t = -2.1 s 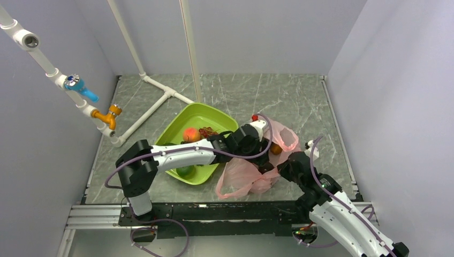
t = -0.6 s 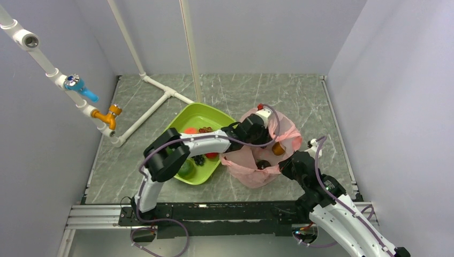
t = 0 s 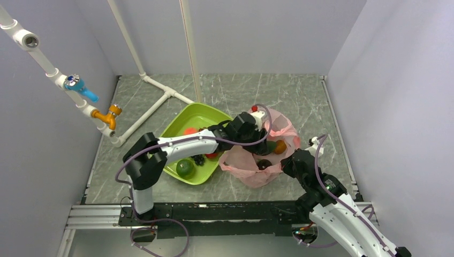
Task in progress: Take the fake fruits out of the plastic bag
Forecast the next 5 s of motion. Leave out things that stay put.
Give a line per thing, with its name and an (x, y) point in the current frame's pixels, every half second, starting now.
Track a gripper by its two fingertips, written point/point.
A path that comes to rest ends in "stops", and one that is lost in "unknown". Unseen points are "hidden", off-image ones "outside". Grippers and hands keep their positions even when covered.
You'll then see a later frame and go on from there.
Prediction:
pink plastic bag: (260, 148) (260, 146) (259, 145) (258, 144) (256, 144) (257, 147) (266, 152) stops
dark green avocado: (267, 148) (256, 153) hidden hidden hidden hidden (175, 139) stops
robot's left gripper: (259, 148)/(267, 151) (247, 154)/(255, 158) (198, 133)/(210, 135) (167, 137)/(179, 136) (171, 136)/(190, 135) (238, 144)/(250, 152) (261, 161)/(273, 169) (254, 166)/(266, 173) (262, 158)/(276, 169) (256, 166)/(269, 176) (262, 159)/(273, 168)
robot's right gripper: (282, 161)/(283, 161) (284, 152)/(284, 152) (285, 153)/(286, 153) (285, 152)/(286, 152) (277, 152)/(278, 152) (272, 156)/(273, 156) (282, 179)/(282, 179) (280, 183)/(280, 183) (278, 180)/(278, 180) stops

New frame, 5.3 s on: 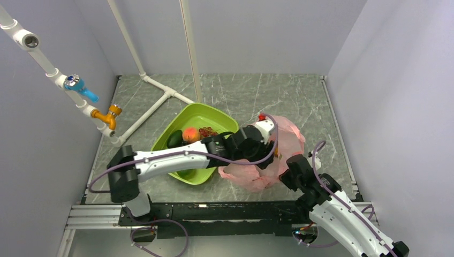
orange-brown kiwi: (275, 150) (275, 148) (275, 148) (275, 148) (276, 148) (278, 149) (279, 149) hidden hidden hidden (244, 141)
robot's left gripper: (260, 151)/(272, 160) (217, 137)/(230, 142) (189, 122)/(202, 121) (187, 116)/(206, 114) (221, 131)/(236, 133) (263, 156)/(273, 162) (267, 146)/(283, 153) (267, 144)/(283, 151) (267, 144)/(276, 149) (264, 147)/(273, 152) (240, 146)/(248, 151)

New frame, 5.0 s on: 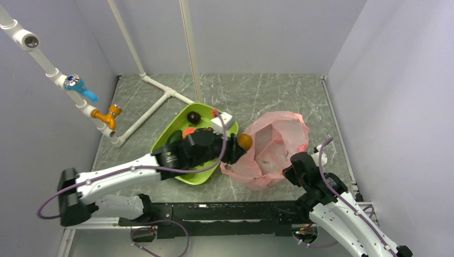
pink plastic bag: (267, 150) (266, 150) (266, 150) (263, 149) (262, 150) (261, 152) (263, 146) (264, 147) (265, 156) (269, 160) (261, 157)
orange-brown kiwi: (244, 141) (198, 128) (219, 130) (227, 132) (226, 134) (226, 134) hidden hidden hidden (226, 134) (226, 134)
large round red fruit: hidden hidden hidden hidden hidden hidden (267, 156) (265, 157) (268, 159) (272, 164) (263, 166)
red-orange fruit: hidden hidden hidden hidden hidden hidden (284, 163) (285, 169) (285, 175) hidden hidden
robot's left gripper: (237, 144)/(246, 150) (186, 135)/(196, 134) (206, 130)/(220, 128) (215, 133)/(228, 132) (258, 160)/(271, 168) (251, 160)/(263, 167) (249, 154)/(259, 159) (250, 145)/(261, 149) (251, 152)/(261, 156) (264, 155)/(271, 159) (257, 149)/(264, 154)
robot's right gripper: (285, 170)/(285, 171) (284, 169)/(284, 169) (284, 169)/(284, 169) (281, 168)/(281, 168) (268, 173)/(268, 173) (261, 184)/(261, 184) (278, 149)/(278, 149) (272, 140)/(272, 140) (267, 168)/(267, 168) (280, 171)/(280, 171) (259, 155)/(259, 155)

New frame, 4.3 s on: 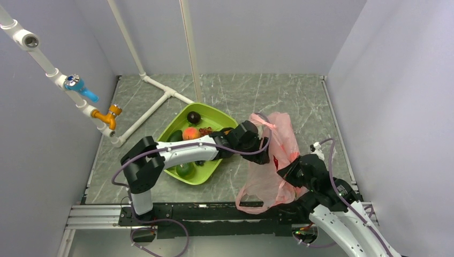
pink plastic bag: (271, 162) (265, 157) (252, 160) (253, 163) (256, 164) (258, 165) (258, 164) (259, 162) (260, 160) (259, 163) (258, 166)
large round red fruit: (275, 163) (266, 165) (256, 170) (258, 172) (259, 174) (260, 169) (262, 160) (263, 151) (265, 141) (266, 154) (268, 165)
robot's left gripper: (257, 156)/(268, 161) (263, 153)/(269, 158) (248, 154)/(255, 157) (248, 156)/(262, 165) (248, 159)/(262, 168) (251, 155)/(262, 162) (247, 159)/(257, 166) (256, 150)/(260, 158) (257, 142)/(265, 146) (258, 165)/(268, 171) (246, 166)/(261, 177)
robot's right gripper: (279, 172)/(279, 172) (270, 162)/(270, 162) (251, 158)/(251, 158) (258, 166)/(259, 166) (260, 166)/(260, 166) (266, 164)/(266, 164) (269, 160)/(269, 160) (270, 159)/(271, 159) (275, 158)/(275, 158) stops

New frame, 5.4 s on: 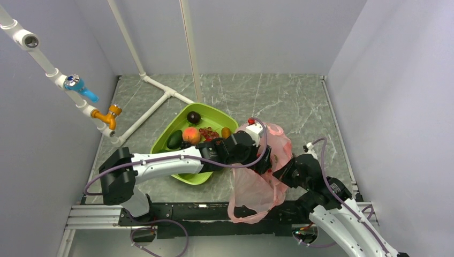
pink plastic bag: (260, 171) (261, 172) (262, 170) (263, 169) (263, 167) (265, 152) (262, 148) (255, 154) stops
large round red fruit: (266, 168) (267, 167) (263, 168) (261, 168) (266, 163) (233, 150) (203, 145) (193, 151) (199, 170) hidden hidden
robot's left gripper: (254, 155)/(271, 166) (264, 161)/(271, 167) (263, 158)/(276, 167) (263, 160)/(273, 167) (266, 155)/(276, 164) (228, 144)/(240, 152) (187, 141)/(202, 141) (184, 142)/(202, 142) (185, 138)/(204, 139) (212, 176)/(222, 183) (242, 174)/(252, 181)
robot's right gripper: (274, 174)/(274, 174) (276, 175)/(276, 175) (276, 174)/(277, 175) (277, 174)/(277, 174) (279, 169)/(279, 169) (280, 152)/(280, 152) (274, 130)/(274, 130) (269, 152)/(269, 152) (269, 155)/(269, 155) (267, 150)/(267, 150) (266, 150)/(266, 150)

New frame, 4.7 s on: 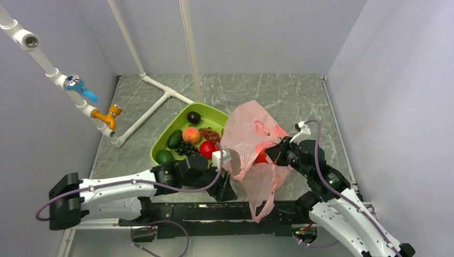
pink plastic bag: (255, 153) (260, 154) (262, 153) (263, 156) (264, 158) (265, 158) (266, 154) (267, 150) (272, 136) (279, 120) (285, 106)
red-orange fruit: (261, 157) (262, 157) hidden hidden hidden (273, 156) hidden hidden hidden hidden (182, 155)
robot's left gripper: (229, 188)/(237, 196) (249, 160)/(260, 166) (256, 156)/(264, 160) (262, 159)/(271, 163) (263, 158)/(277, 165) (261, 159)/(271, 165) (256, 162)/(265, 169) (205, 151)/(217, 155) (168, 151)/(190, 151) (164, 148)/(186, 146) (164, 148)/(185, 146)
robot's right gripper: (266, 150)/(266, 150) (264, 151)/(265, 151) (265, 155)/(265, 155) (268, 160)/(268, 160) (269, 163)/(269, 163) (271, 162)/(271, 162) (274, 158)/(275, 158) (274, 149)/(274, 149) (273, 132)/(274, 132) (290, 92)/(290, 92) (279, 84)/(297, 91)

